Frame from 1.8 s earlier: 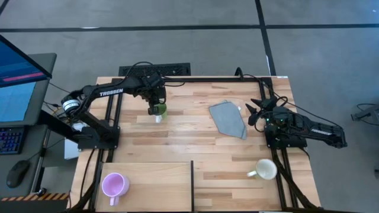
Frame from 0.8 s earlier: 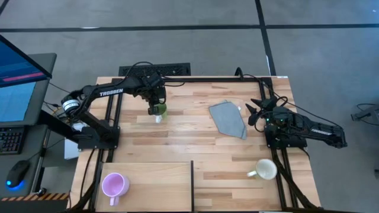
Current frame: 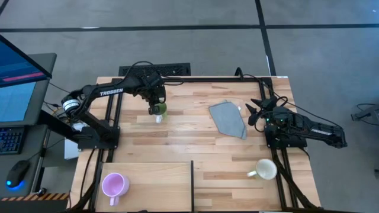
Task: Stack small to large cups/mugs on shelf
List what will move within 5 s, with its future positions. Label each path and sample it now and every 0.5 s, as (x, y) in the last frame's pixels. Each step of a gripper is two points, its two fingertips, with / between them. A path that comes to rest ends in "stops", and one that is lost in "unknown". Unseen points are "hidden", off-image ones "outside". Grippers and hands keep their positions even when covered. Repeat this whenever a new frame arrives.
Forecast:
green mug with white handle: (159, 111) (159, 111) (159, 111) (159, 112) (154, 124) (150, 139) (148, 158) (146, 170) (145, 177) (144, 180) (143, 180)
robot's left gripper: (159, 102)/(159, 103) (159, 103)/(159, 103) (159, 104)/(159, 104) (158, 103)/(158, 103) (154, 114)/(154, 114) (149, 128)/(149, 128) (149, 147)/(149, 147) (148, 162)/(148, 162) (144, 168)/(144, 168) stops

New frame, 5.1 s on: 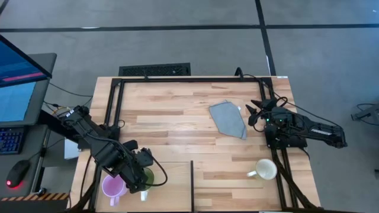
robot's left gripper: (141, 169)/(141, 169) (141, 168)/(141, 170) (141, 168)/(142, 170) (141, 168)/(142, 170) (141, 168)/(142, 170) (141, 168)/(142, 171) (142, 167)/(144, 174) (141, 168)/(143, 176) (140, 167)/(141, 174) (139, 166)/(140, 173) (141, 153)/(142, 161)

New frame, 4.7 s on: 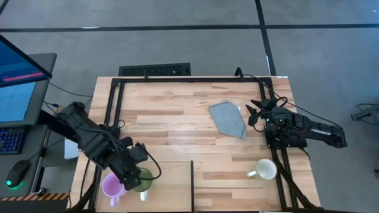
robot's left gripper: (139, 163)/(140, 171) (143, 139)/(145, 147) (138, 106)/(141, 114) (122, 86)/(128, 92) (135, 85)/(140, 91) (137, 87)/(142, 92) (142, 92)/(146, 97) (143, 94)/(147, 99) (143, 96)/(147, 101) stops
robot's right gripper: (246, 105)/(251, 100) (246, 105)/(251, 100) (246, 105)/(251, 100) (246, 105)/(251, 100) (247, 103)/(253, 99) (247, 103)/(253, 99) (247, 103)/(253, 99) (246, 103)/(251, 99) (251, 100)/(256, 96) (257, 115)/(263, 113) (260, 136)/(266, 133)

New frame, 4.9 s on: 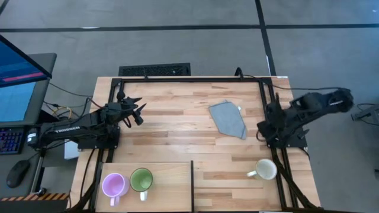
white mug: (265, 170) (265, 170) (265, 170) (265, 170) (265, 170) (264, 170) (263, 170) (262, 171) (260, 169) (248, 158) (229, 145)
robot's right gripper: (259, 132)/(265, 130) (268, 156)/(275, 153) (268, 167)/(276, 164) (269, 170)/(277, 167) (268, 171)/(276, 168) (268, 171)/(275, 167) (268, 171)/(275, 167) (270, 169)/(272, 168) (270, 166)/(270, 165) (261, 152)/(261, 151) (232, 135)/(233, 134)

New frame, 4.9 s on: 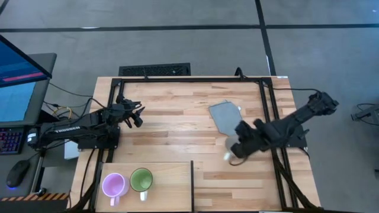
white mug: (234, 146) (208, 139) (192, 134) (187, 136) (182, 138) (184, 138) (184, 141) (185, 142) (183, 142) (179, 143) (178, 144)
robot's right gripper: (239, 138)/(239, 137) (212, 128)/(213, 128) (194, 125)/(194, 124) (184, 127)/(184, 126) (183, 130)/(183, 129) (184, 129)/(184, 129) (185, 130)/(185, 130) (188, 132)/(188, 131) (185, 131)/(185, 130) (181, 136)/(181, 135) (178, 136)/(178, 136)

